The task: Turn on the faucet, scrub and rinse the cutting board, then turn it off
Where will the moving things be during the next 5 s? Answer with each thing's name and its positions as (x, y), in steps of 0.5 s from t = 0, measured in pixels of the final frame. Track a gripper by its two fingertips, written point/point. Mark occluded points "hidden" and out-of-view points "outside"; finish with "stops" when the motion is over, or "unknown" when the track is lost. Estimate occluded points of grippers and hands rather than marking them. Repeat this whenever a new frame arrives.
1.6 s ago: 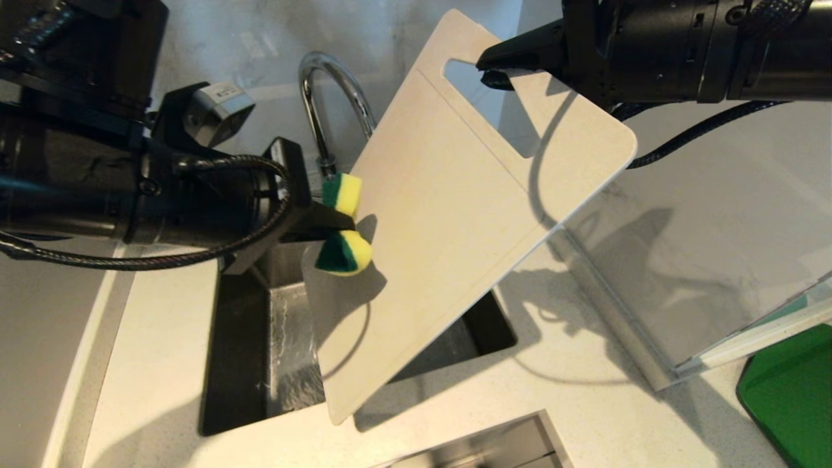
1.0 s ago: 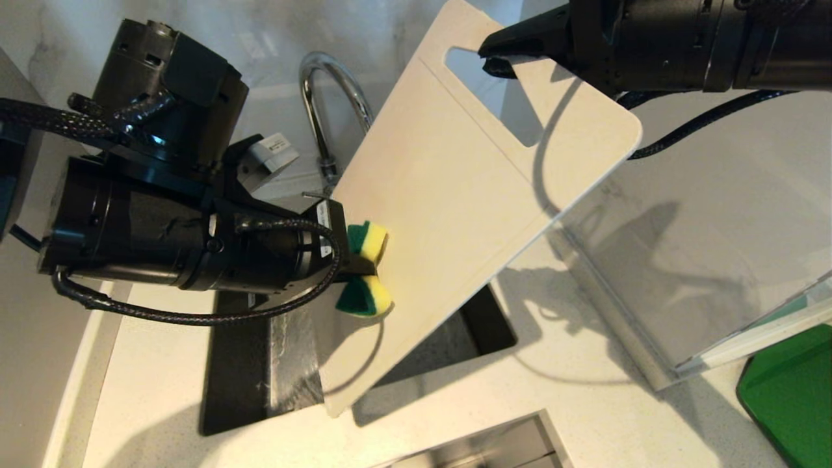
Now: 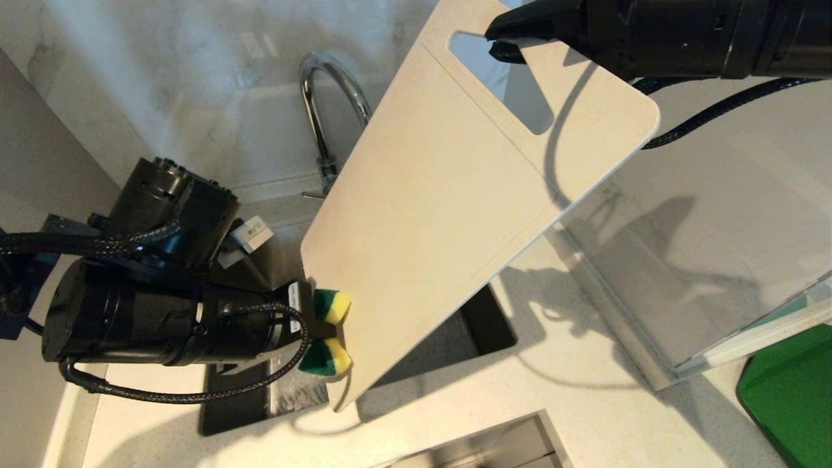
beige cutting board: (450, 186) (448, 186) (446, 186) (438, 180) (435, 174) (436, 168) (438, 161) (447, 151) (447, 152) (447, 150) (457, 153)
yellow and green sponge: (328, 334) (306, 296) (285, 257) (328, 241) (349, 262) (359, 289) (364, 319) (359, 345) (328, 373) (255, 391) (177, 384)
robot's left gripper: (325, 338)/(327, 337) (272, 351)/(273, 350) (266, 287)/(268, 286) (333, 250)/(335, 249) (355, 270)/(357, 269) (370, 293)/(373, 292) (362, 326)/(364, 326) (360, 350)/(362, 350) (328, 379)/(330, 379) (258, 397)/(260, 396) (177, 389)/(179, 389)
robot's right gripper: (494, 42)/(496, 50) (498, 36)/(500, 44) (495, 42)/(497, 50) (484, 50)/(486, 57) (480, 41)/(483, 48) (480, 34)/(483, 41) (484, 25)/(487, 33) (489, 11)/(491, 19) (491, 9)/(494, 18) (497, 2)/(499, 11) (508, 7)/(510, 16)

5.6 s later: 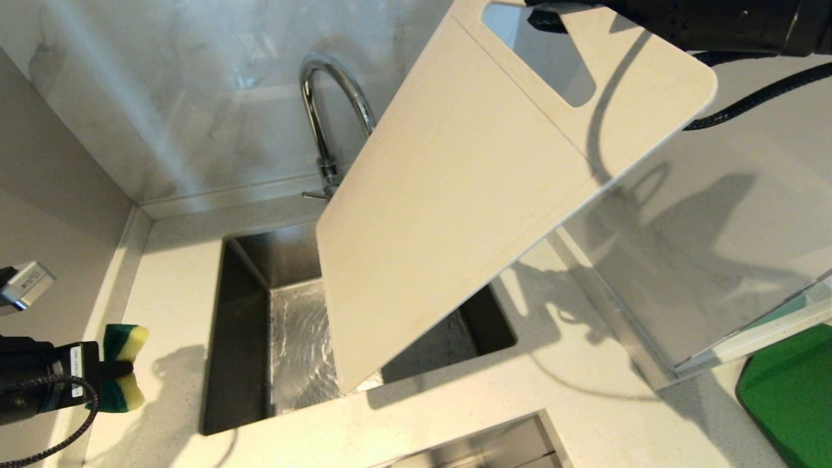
beige cutting board: (480, 164) (483, 164) (486, 164) (489, 163) (493, 162) (494, 165) (495, 168) (498, 169) (503, 172) (506, 174) (514, 175)
yellow and green sponge: (122, 368) (112, 401) (103, 434) (113, 445) (131, 445) (142, 445) stops
robot's left gripper: (121, 373)/(124, 372) (73, 379)/(75, 378) (87, 442)/(89, 441) (109, 456)/(111, 456) (128, 449)/(130, 448) (140, 448)/(142, 447) (135, 446)/(152, 439) (108, 432)/(158, 413) (82, 412)/(85, 411) outside outside
robot's right gripper: (533, 11)/(535, 20) (536, 13)/(537, 23) (540, 8)/(542, 17) (545, 3)/(546, 13) outside/(552, 6) outside/(553, 7) (549, 5)/(551, 15) (554, 3)/(555, 13) (557, 7)/(559, 17) (561, 5)/(563, 15) outside/(576, 8)

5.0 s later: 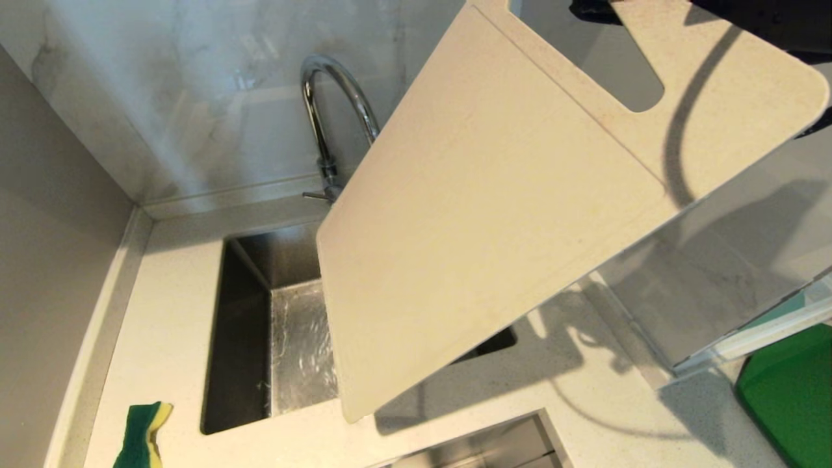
beige cutting board: (514, 175) (518, 178) (523, 181) (539, 181) (554, 182) (607, 199) (657, 239) (678, 284) (692, 295) (695, 283) (688, 290)
robot's right gripper: outside/(576, 8) outside/(577, 9) outside/(582, 11) outside/(594, 6) outside outside (775, 29)/(774, 40) (806, 113)/(806, 123) (818, 155)/(818, 165) (828, 177)/(829, 187) (822, 204)/(823, 213)

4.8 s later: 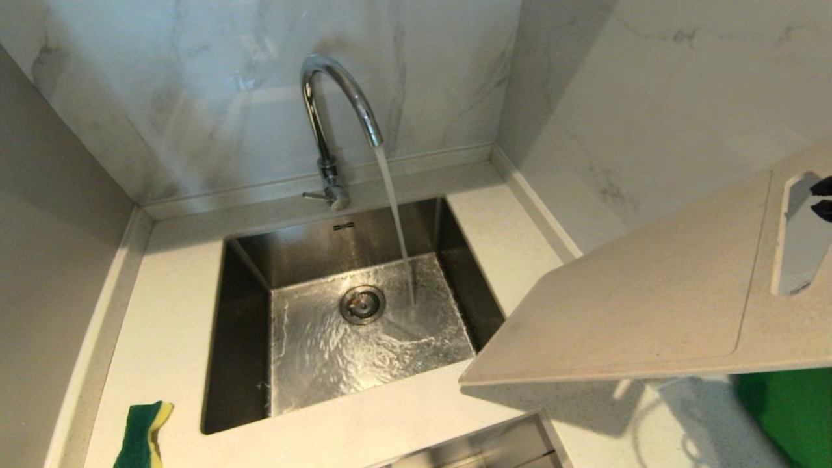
beige cutting board: (689, 283) (686, 298) (684, 307) (683, 319) (683, 315) (683, 302) (668, 290) (662, 262) (649, 251) (632, 242) (612, 233)
robot's right gripper: (821, 193)/(822, 202) (814, 218)/(815, 227) (813, 228)/(815, 236) (813, 231)/(815, 240) (809, 228)/(810, 237) (808, 211)/(809, 220) (791, 211)/(792, 219) (786, 179)/(787, 188) (761, 175)/(763, 183) (743, 159)/(745, 167) (724, 151)/(726, 158)

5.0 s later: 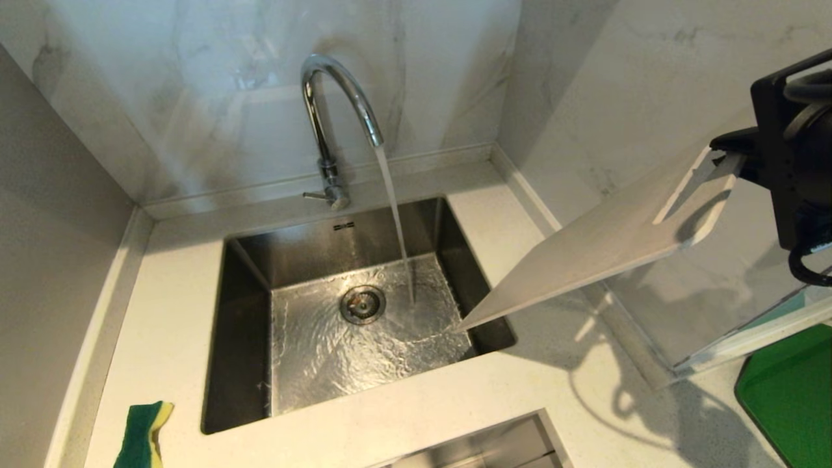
beige cutting board: (612, 233) (607, 240) (607, 237) (610, 251) (614, 265) (618, 278) (625, 292) (613, 320) (601, 348) (592, 370) (588, 381)
robot's right gripper: (724, 151)/(726, 158) (719, 153)/(721, 160) (718, 149)/(720, 156) (738, 163)/(740, 171) (727, 177)/(729, 184) (728, 194)/(730, 202) (737, 240)/(739, 245) (737, 292)/(738, 296) (735, 339)/(736, 342) (708, 400)/(709, 403) (696, 448)/(698, 451)

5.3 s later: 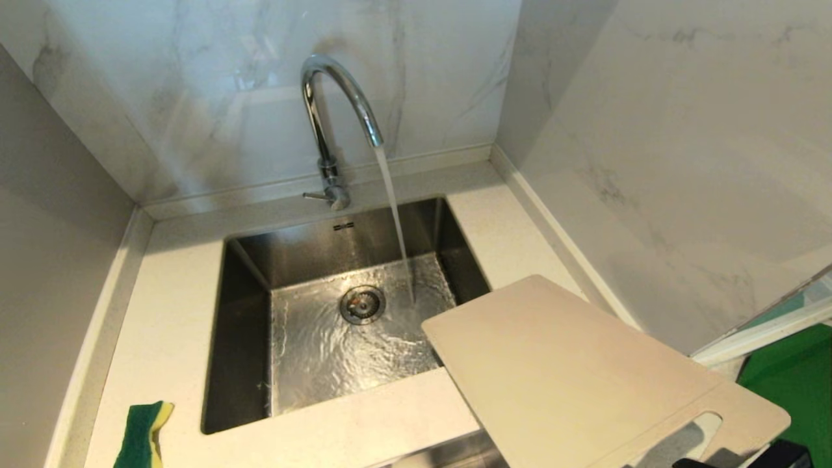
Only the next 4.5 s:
beige cutting board: (586, 387) (581, 394) (575, 400) (569, 405) (564, 398) (559, 390) (554, 382) (549, 371) (542, 362) (538, 358)
robot's right gripper: outside outside outside outside outside outside outside outside (600, 467)/outside (596, 459)/(598, 464)

